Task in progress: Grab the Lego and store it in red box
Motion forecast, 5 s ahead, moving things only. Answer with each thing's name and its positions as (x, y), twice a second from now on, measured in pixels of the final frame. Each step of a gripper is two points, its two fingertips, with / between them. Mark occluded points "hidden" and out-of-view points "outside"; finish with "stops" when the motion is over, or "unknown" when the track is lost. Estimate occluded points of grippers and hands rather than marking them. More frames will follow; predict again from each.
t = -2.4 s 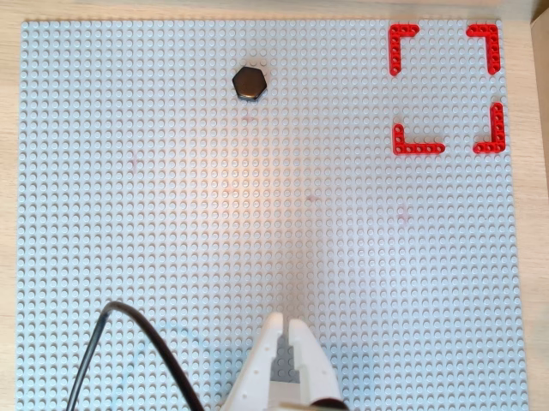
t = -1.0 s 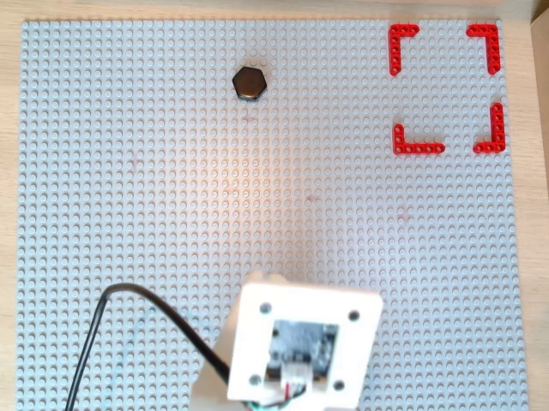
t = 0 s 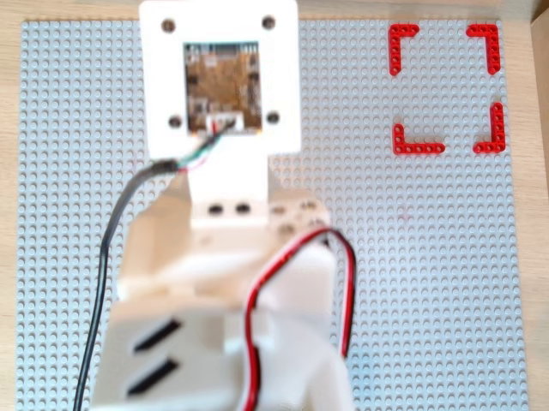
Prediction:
black hexagonal Lego piece: hidden (250, 83) (250, 83) (250, 83) hidden hidden (168, 51) (168, 51) (168, 51) hidden hidden
white robot gripper: (197, 134)/(253, 133) (212, 86)/(256, 86) (221, 98)/(262, 99) (221, 87)/(267, 97) (229, 80)/(276, 93) (243, 77)/(289, 89) (242, 76)/(273, 81) (210, 72)/(239, 74) (161, 58)/(194, 59) (136, 30)/(190, 36) (140, 35)/(191, 42)

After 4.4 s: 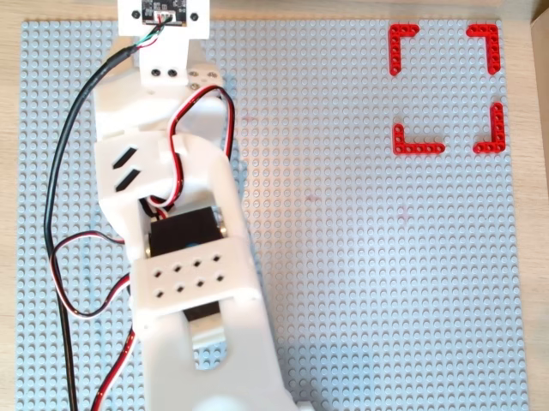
black hexagonal Lego piece: hidden hidden hidden (171, 51) hidden hidden hidden hidden hidden hidden (427, 65)
white robot gripper: (136, 29)/(190, 34) (140, 33)/(190, 41) (142, 40)/(192, 48) (144, 46)/(193, 55) (143, 50)/(188, 54) (143, 53)/(182, 54) (151, 52)/(185, 52) (186, 49)/(221, 52) (221, 47)/(257, 52) (284, 47)/(320, 55) (408, 63)/(443, 75)

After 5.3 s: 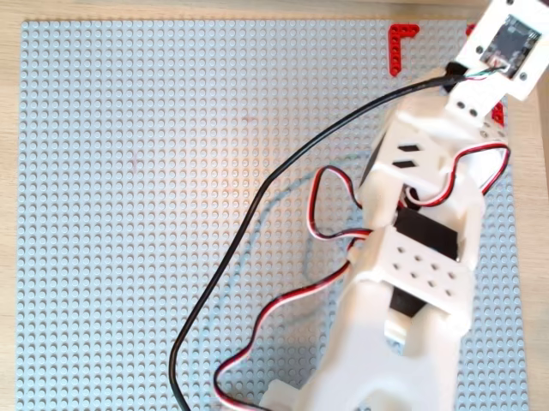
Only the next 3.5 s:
black hexagonal Lego piece: (459, 78) hidden hidden hidden (410, 100) stops
white robot gripper: (441, 73)/(474, 86) (447, 67)/(487, 90) (412, 71)/(454, 89) (328, 151)/(364, 162) (280, 300)/(302, 307) outside outside outside

